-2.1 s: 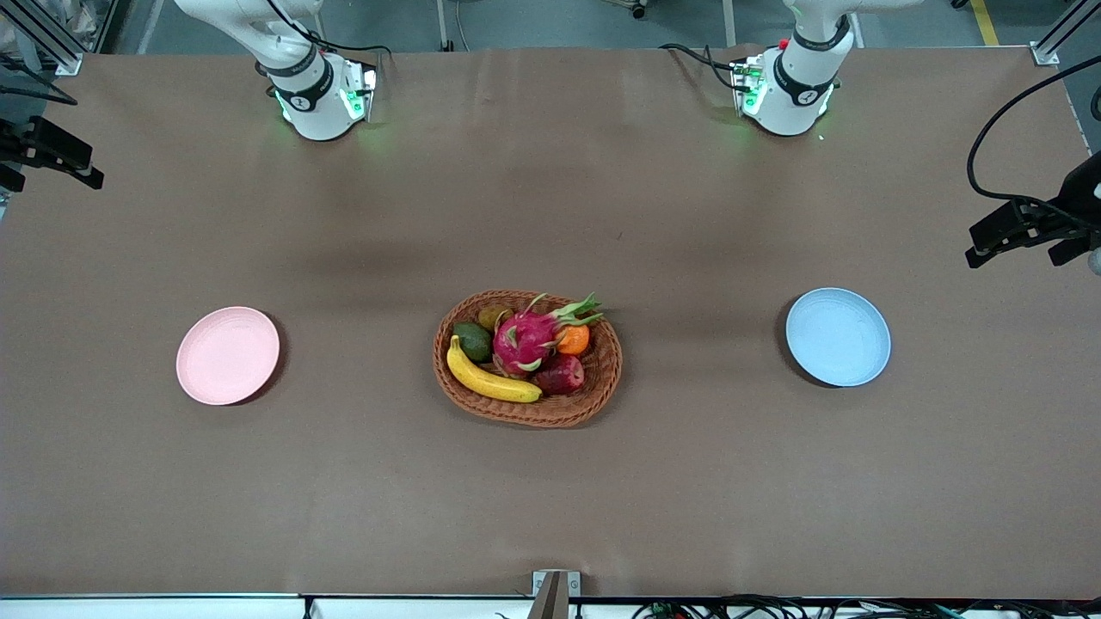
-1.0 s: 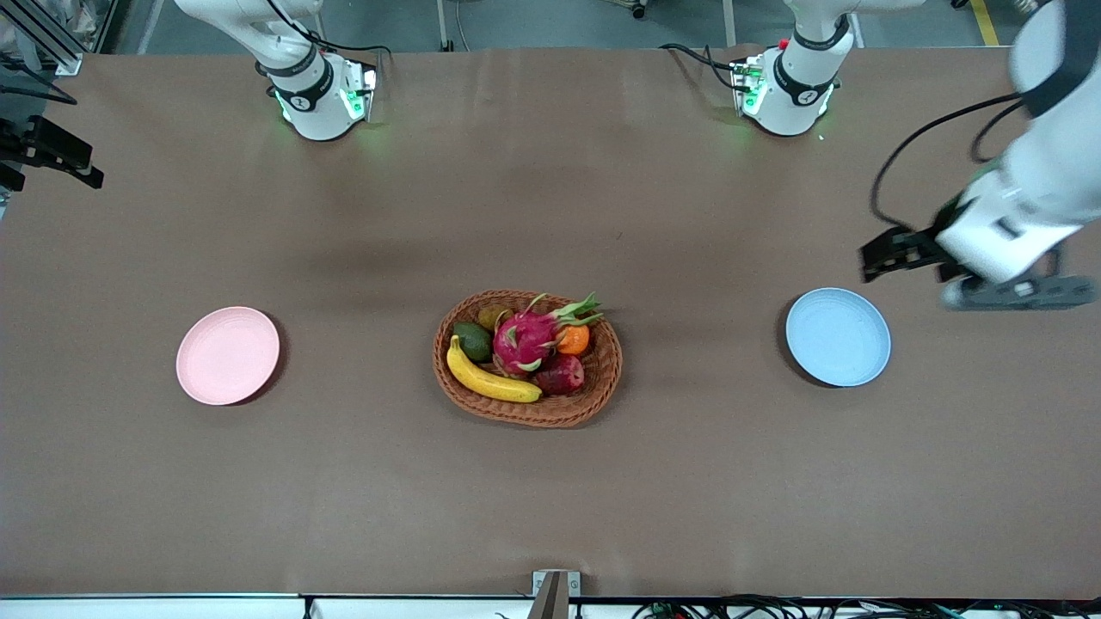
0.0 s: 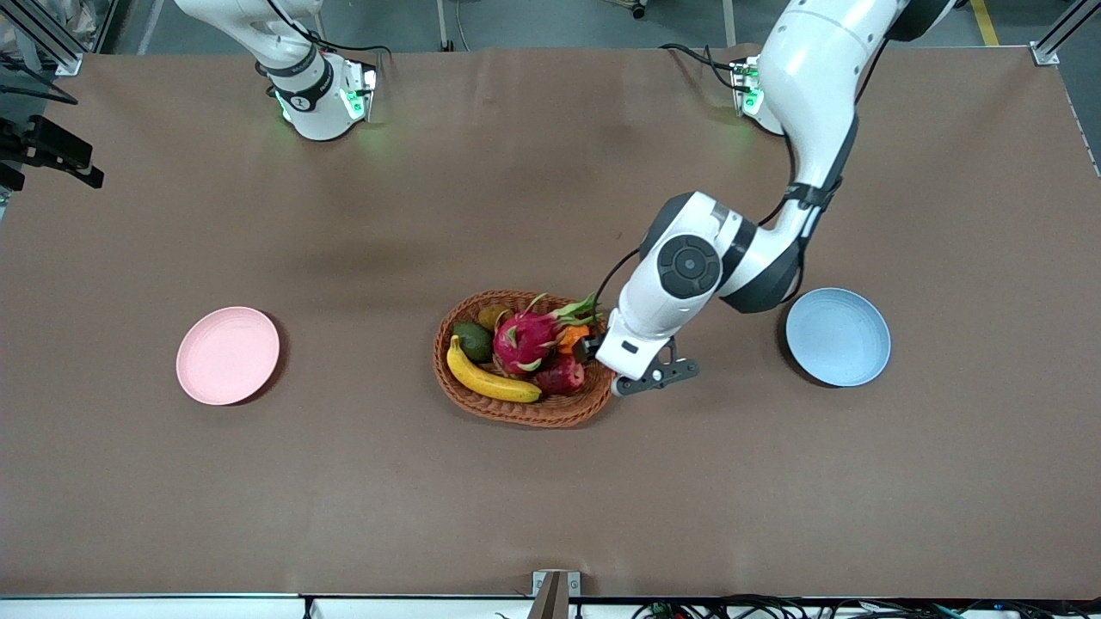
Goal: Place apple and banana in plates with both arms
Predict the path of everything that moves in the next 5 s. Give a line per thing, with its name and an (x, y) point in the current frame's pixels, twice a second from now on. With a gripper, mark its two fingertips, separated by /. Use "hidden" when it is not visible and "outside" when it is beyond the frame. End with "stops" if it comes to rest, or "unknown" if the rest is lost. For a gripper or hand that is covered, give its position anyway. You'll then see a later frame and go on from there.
dark red apple: (559, 375) (559, 375) (559, 375) (559, 375) (561, 375) (564, 376) (584, 378) (711, 371) (810, 353) (824, 348) (838, 344)
robot's left gripper: (588, 359)/(636, 347) (550, 375)/(593, 360) (542, 373)/(584, 359) (541, 382)/(581, 367) (543, 381)/(576, 368) (540, 382)/(574, 369) (571, 383)/(607, 367) (696, 382)/(734, 365) (832, 347)/(871, 335) (841, 346)/(878, 335) (827, 349)/(861, 339)
robot's right gripper: (26, 184)/(99, 181) (41, 224)/(111, 222) (86, 290)/(149, 289) (183, 324)/(238, 333) (302, 338)/(348, 362) (378, 339)/(417, 362) (417, 342)/(448, 359) (442, 342)/(466, 354) (449, 343)/(467, 351) stops

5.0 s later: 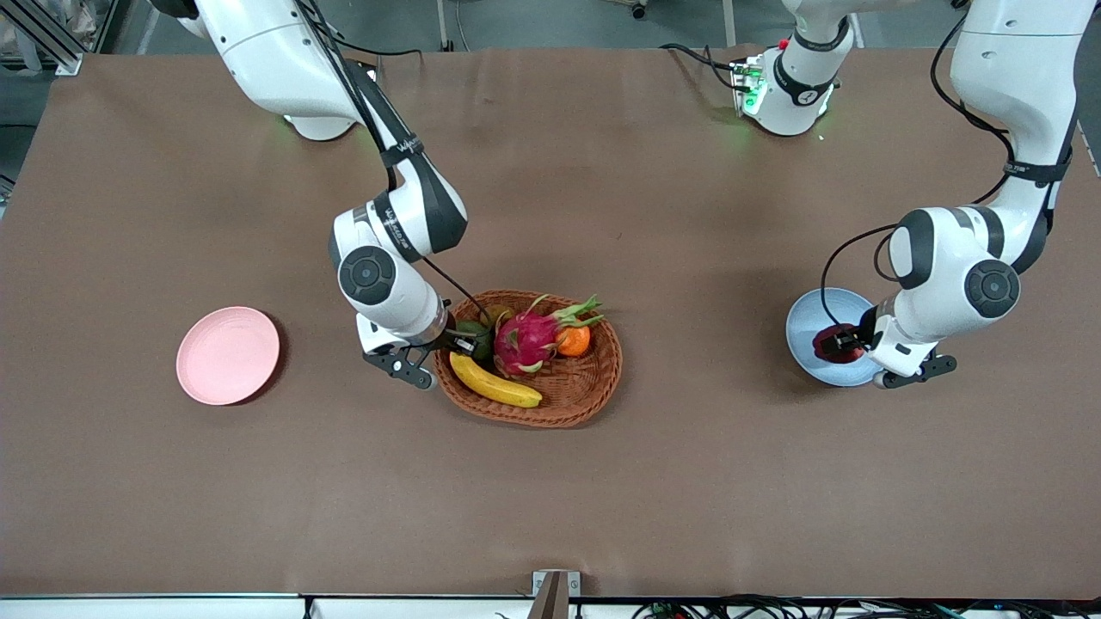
yellow banana: (490, 383) (440, 354) (317, 354) (273, 350) (229, 346) (222, 346) (225, 337) stops
robot's left gripper: (827, 349)/(862, 339) (828, 345)/(862, 335) (845, 341)/(890, 329) (898, 314)/(953, 303) (937, 269)/(1004, 262) (967, 241)/(1040, 234) (965, 243)/(1037, 237) (955, 248)/(1026, 243) stops
robot's right gripper: (457, 344)/(463, 347) (401, 316)/(408, 319) (260, 329)/(266, 330) (181, 331)/(188, 332) (171, 326)/(177, 327) (169, 327)/(192, 328) (133, 331)/(176, 331) (69, 312)/(126, 308) (94, 298)/(156, 299) (94, 293)/(157, 294) (65, 278)/(133, 280)

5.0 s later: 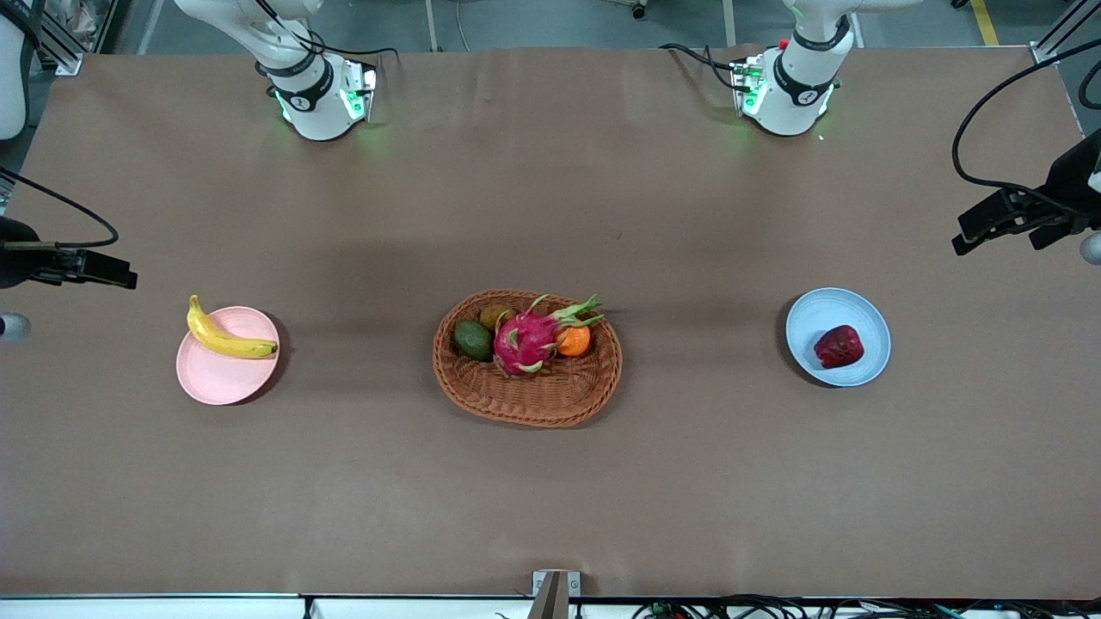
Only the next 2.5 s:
robot's right gripper: (65, 278)/(133, 281) (48, 242)/(116, 246) (51, 212)/(121, 213) (48, 191)/(118, 191) (41, 184)/(112, 184) (41, 184)/(113, 184)

